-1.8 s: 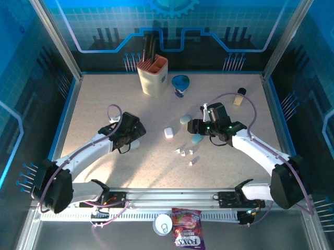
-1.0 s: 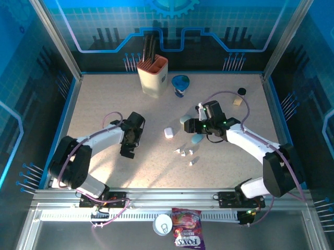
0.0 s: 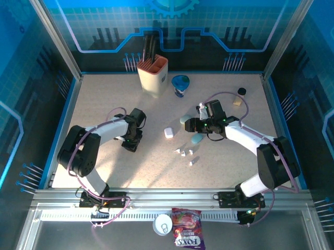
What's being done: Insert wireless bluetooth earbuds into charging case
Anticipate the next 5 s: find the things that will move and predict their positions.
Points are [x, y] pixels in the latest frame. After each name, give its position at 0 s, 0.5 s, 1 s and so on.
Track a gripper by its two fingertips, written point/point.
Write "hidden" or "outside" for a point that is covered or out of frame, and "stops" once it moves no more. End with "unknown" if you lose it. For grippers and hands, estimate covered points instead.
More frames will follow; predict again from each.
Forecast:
white oval charging case: hidden hidden hidden [176, 127] [176, 128] [183, 121] [190, 111] [191, 107] stops
robot's left gripper: [134, 147]/[137, 141] [143, 134]/[149, 132] [168, 128]/[173, 132] [175, 127]/[179, 133] [177, 127]/[180, 133] [174, 119]/[183, 134] [176, 108]/[186, 122] [185, 104]/[193, 117] [189, 103]/[194, 113] stops
robot's right gripper: [187, 124]/[196, 125] [187, 124]/[196, 125] [187, 117]/[194, 120] [180, 122]/[186, 124] [178, 123]/[180, 124] [188, 115]/[189, 117] [196, 105]/[196, 107] [198, 100]/[197, 102] stops

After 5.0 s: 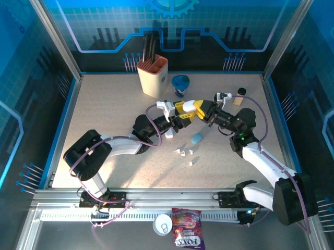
white oval charging case: [189, 107] [189, 107] [189, 106] [189, 106] [189, 108] [190, 111] [189, 124] [188, 125] [187, 126] [181, 123] [175, 120]
robot's left gripper: [191, 105]/[194, 112] [191, 104]/[195, 111] [191, 104]/[195, 111] [190, 104]/[195, 112] [191, 105]/[194, 111] [192, 109]/[195, 116] [191, 122]/[192, 129] [190, 125]/[191, 132] [189, 127]/[189, 134] [180, 122]/[180, 128] [172, 118]/[173, 125]
robot's right gripper: [197, 100]/[196, 102] [197, 100]/[196, 103] [196, 100]/[195, 102] [196, 100]/[195, 103] [196, 100]/[195, 103] [201, 101]/[201, 107] [192, 125]/[200, 115] [189, 127]/[199, 116] [197, 112]/[210, 104] [206, 109]/[216, 107] [201, 140]/[209, 144]

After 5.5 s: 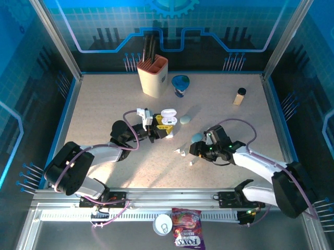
white earbud: [191, 164] [191, 164] [191, 164] [191, 164] [191, 164] hidden [188, 166] [188, 166] [188, 168] [188, 170] [192, 167]
robot's right gripper: [191, 148]/[199, 152] [186, 145]/[194, 148] [189, 144]/[196, 147] [188, 147]/[196, 149] [188, 154]/[195, 157] [186, 162]/[193, 164] [182, 157]/[190, 158] [183, 159]/[190, 159] [185, 163]/[190, 163] [187, 165]/[189, 166] [194, 158]/[197, 158]

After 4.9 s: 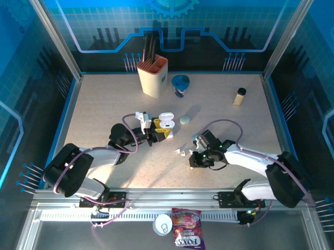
white oval charging case: [167, 121] [167, 121] [168, 124] [169, 127] stops
white earbud: [192, 167] hidden hidden hidden [170, 131] [168, 131] [166, 131] stops
robot's left gripper: [169, 122]/[171, 128] [169, 122]/[171, 128] [170, 125]/[171, 130] [171, 127]/[172, 133] stops
robot's right gripper: [192, 162]/[194, 162] [209, 149]/[212, 149] [212, 142]/[215, 142] [189, 126]/[191, 125] [173, 126]/[175, 125] [174, 125]/[175, 124] [174, 126]/[182, 119] [191, 139]/[199, 138] [187, 147]/[194, 147] [184, 146]/[192, 146] [181, 154]/[188, 153]

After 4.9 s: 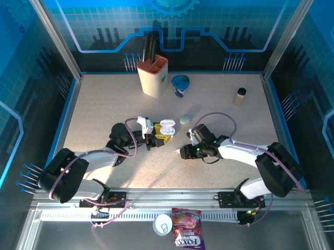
white oval charging case: [168, 128] [168, 128] [168, 128] [168, 128] [168, 128] [147, 114] [140, 111] [139, 112] [139, 112] [139, 112] [143, 114]
white earbud: [164, 130] [164, 130] [164, 130] [164, 130] [164, 130] [145, 118] [138, 115] [137, 115] [137, 116] [137, 116] [140, 117]
robot's left gripper: [169, 128]/[171, 135] [169, 129]/[170, 135] [169, 128]/[170, 135] [170, 128]/[171, 135] [170, 128]/[171, 134] [151, 116]/[154, 121] [141, 111]/[145, 115] [141, 112]/[145, 116] stops
robot's right gripper: [183, 152]/[190, 151] [183, 149]/[191, 149] [183, 151]/[190, 150] [180, 158]/[188, 157] [178, 166]/[186, 165] [179, 157]/[187, 153] [179, 163]/[183, 158] [180, 162]/[183, 158] [181, 163]/[184, 158] [182, 163]/[184, 159] [182, 158]/[184, 156]

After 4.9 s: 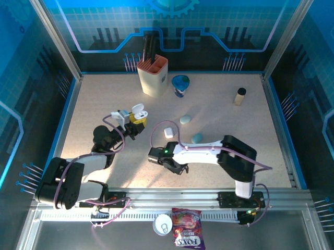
white oval charging case: [140, 112] [154, 122] [166, 124] [167, 124] [168, 124] [167, 125] [167, 127] [166, 128] stops
white earbud: [138, 116] [151, 125] [163, 127] [164, 127] hidden hidden hidden [163, 131] hidden hidden hidden
robot's left gripper: [142, 113]/[146, 117] [156, 122]/[159, 127] [168, 123]/[171, 130] [170, 123]/[172, 130] [170, 123]/[172, 130] [170, 124]/[172, 130] [169, 124]/[172, 130] [169, 127]/[171, 133] [168, 127]/[171, 134] [170, 126]/[172, 132] [171, 127]/[173, 134]
robot's right gripper: [182, 160]/[184, 158] [181, 135]/[183, 134] [169, 123]/[171, 122] [166, 121]/[167, 121] [165, 121]/[167, 121] [165, 122]/[169, 122] [166, 122]/[173, 120] [164, 113]/[170, 112] [166, 121]/[173, 119] [171, 125]/[177, 127] [171, 124]/[173, 126]

